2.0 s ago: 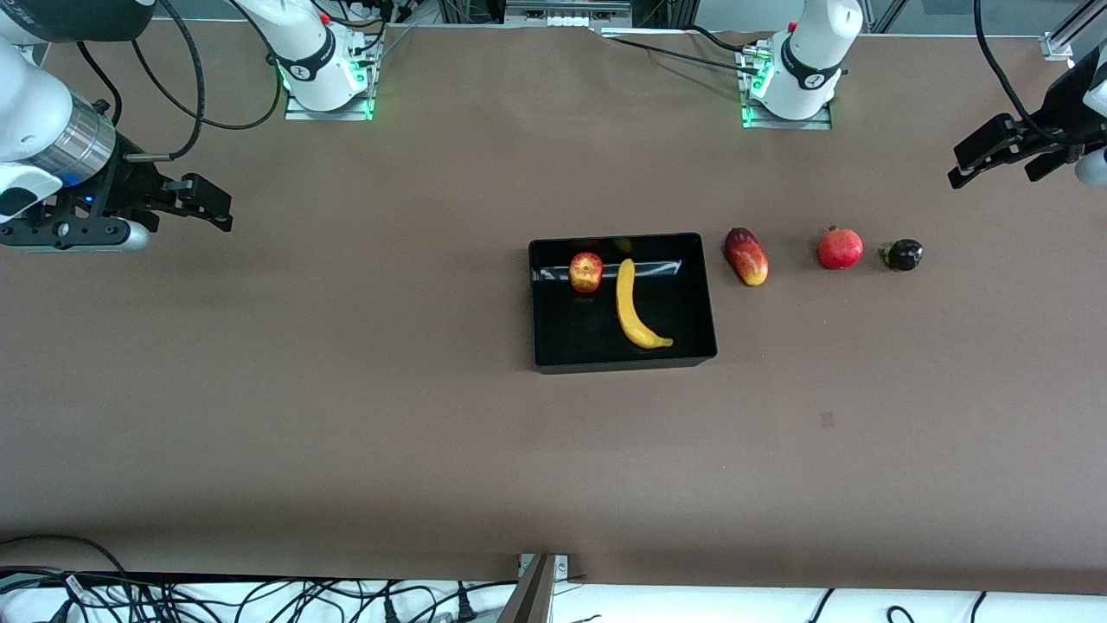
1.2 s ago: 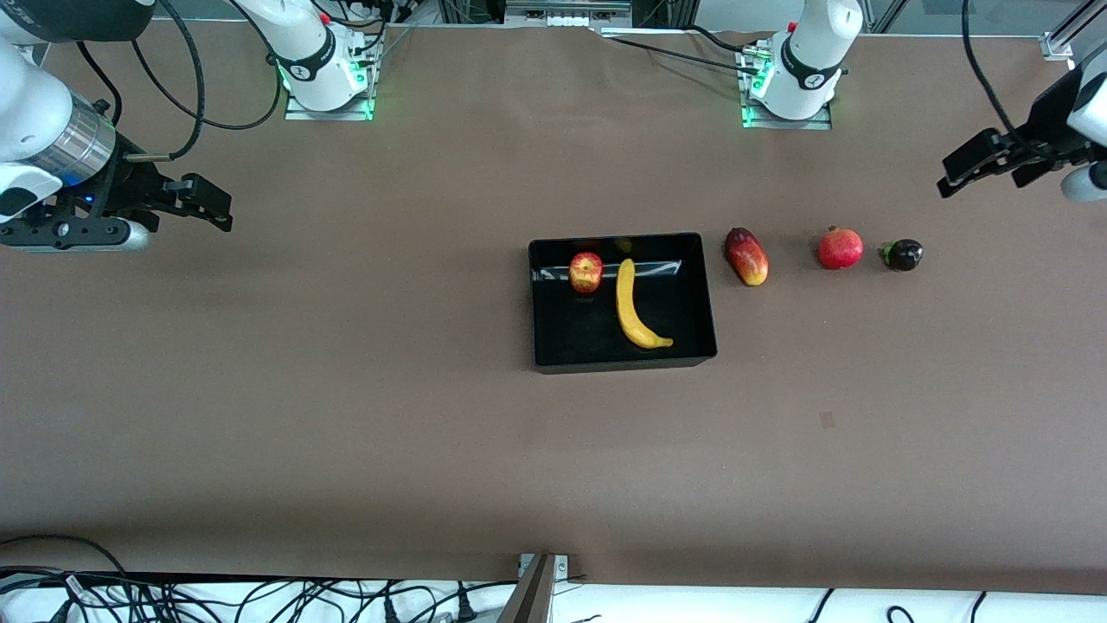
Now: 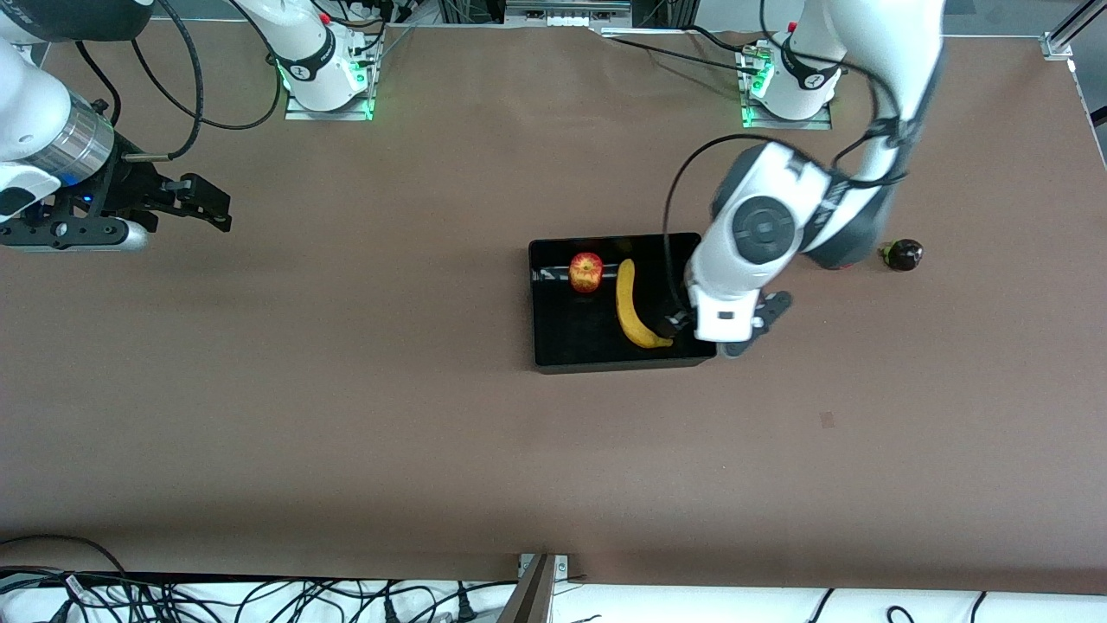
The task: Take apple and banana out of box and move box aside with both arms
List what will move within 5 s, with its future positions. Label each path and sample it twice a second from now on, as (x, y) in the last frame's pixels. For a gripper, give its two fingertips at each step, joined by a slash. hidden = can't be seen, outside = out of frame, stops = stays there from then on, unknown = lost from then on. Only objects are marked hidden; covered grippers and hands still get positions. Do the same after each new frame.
red-yellow apple: (586, 272) hidden hidden hidden hidden hidden hidden (783, 314) (833, 378) (835, 384) (817, 379)
robot's left gripper: (667, 326)/(703, 292) (603, 302)/(639, 274) (566, 278)/(605, 256) (559, 277)/(598, 257) (564, 278)/(591, 264) (564, 278)/(592, 264) (614, 279)/(647, 266) (762, 318)/(798, 313) (813, 380)/(847, 378) (814, 387)/(854, 387) (721, 339)/(770, 329)

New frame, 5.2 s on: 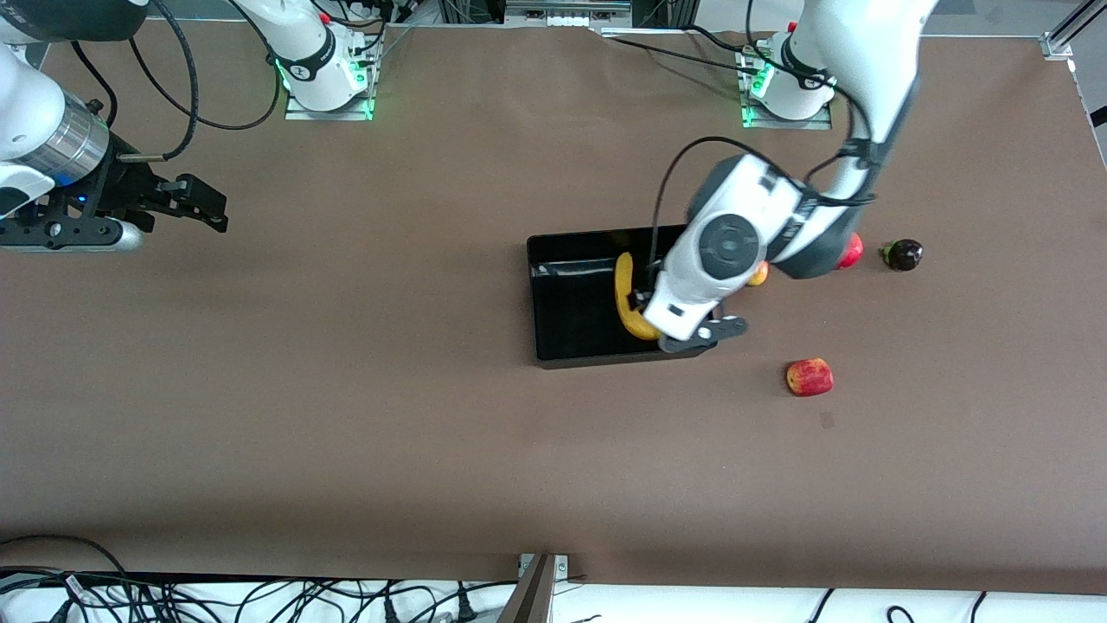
yellow banana: (633, 301) hidden hidden (640, 286) (685, 281) (833, 316) (915, 373) (887, 385) (878, 386) stops
robot's left gripper: (646, 306)/(694, 293) (610, 314)/(651, 303) (611, 317)/(646, 306) (625, 311)/(642, 306) (661, 291)/(680, 286) (807, 324)/(828, 324) (893, 382)/(912, 384) (858, 390)/(876, 392) (851, 389)/(883, 393) (869, 374)/(918, 379) (929, 317)/(996, 325)

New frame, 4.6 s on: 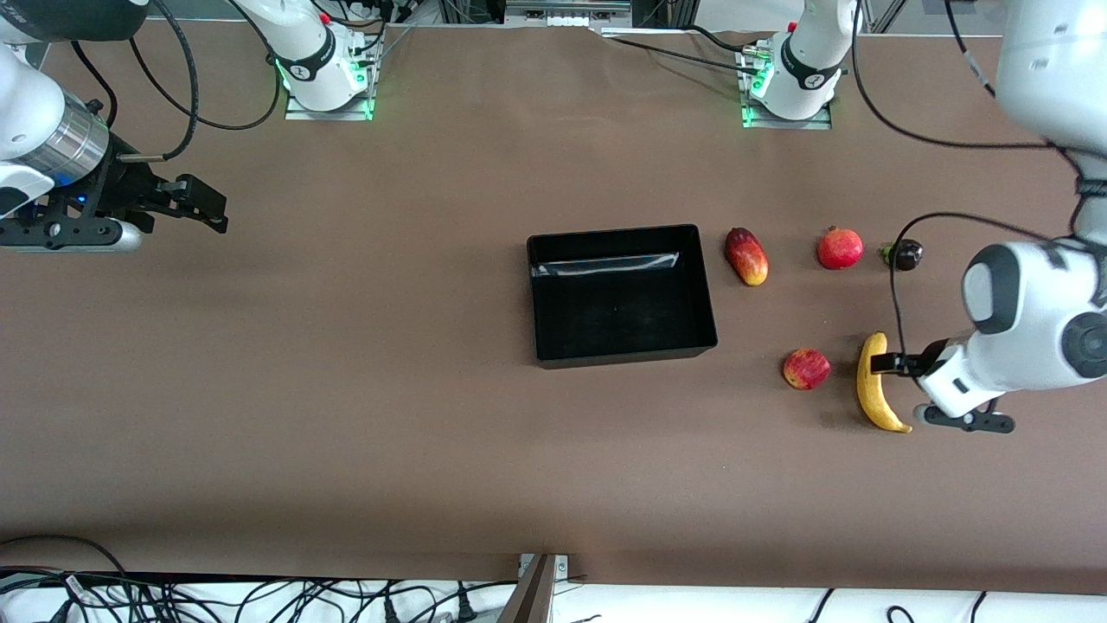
black plastic box: (621, 296) (621, 296) (621, 296) (621, 296) (619, 294) (609, 284) (547, 303) (473, 312) (398, 318) (324, 324) (304, 325)
robot's left gripper: (874, 369)/(925, 375) (934, 311)/(1004, 320) (962, 252)/(1041, 261) (963, 248)/(1041, 256) (956, 247)/(1029, 256) (944, 241)/(1017, 250) (934, 213)/(1006, 222) stops
robot's right gripper: (154, 227)/(221, 227) (168, 234)/(235, 230) (372, 261)/(428, 249) (500, 298)/(546, 281) (524, 312)/(561, 297) (527, 317)/(531, 315) (469, 321)/(472, 320) (306, 351)/(309, 351) (232, 348)/(234, 348) (235, 336)/(237, 336) (200, 345)/(230, 343)

